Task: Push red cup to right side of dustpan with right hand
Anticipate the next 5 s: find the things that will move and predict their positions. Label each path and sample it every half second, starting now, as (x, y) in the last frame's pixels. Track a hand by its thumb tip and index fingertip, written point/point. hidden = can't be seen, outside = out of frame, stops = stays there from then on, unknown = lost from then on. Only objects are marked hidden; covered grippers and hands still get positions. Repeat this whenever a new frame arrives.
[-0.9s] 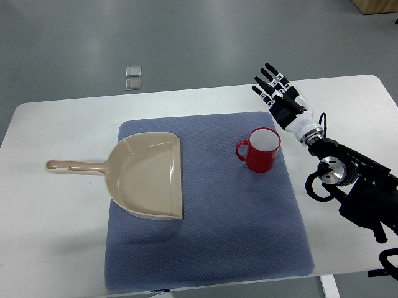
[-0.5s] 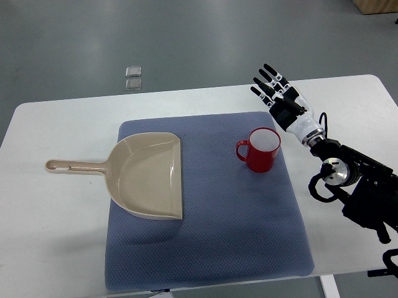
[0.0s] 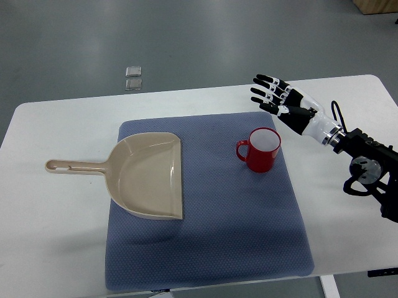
red cup: (261, 150) (261, 150) (261, 150) (261, 150) (261, 150) (247, 153) (233, 157) (214, 162) (200, 167) stops
right robot hand: (261, 106)/(257, 76) (279, 132)/(272, 100) (275, 141)/(269, 109) (271, 150)/(267, 118) (266, 159)/(264, 127) (247, 161)/(245, 129) (228, 163)/(226, 130) (207, 168)/(205, 134) (193, 172)/(190, 138) (197, 168)/(193, 134) (233, 138)/(226, 103)

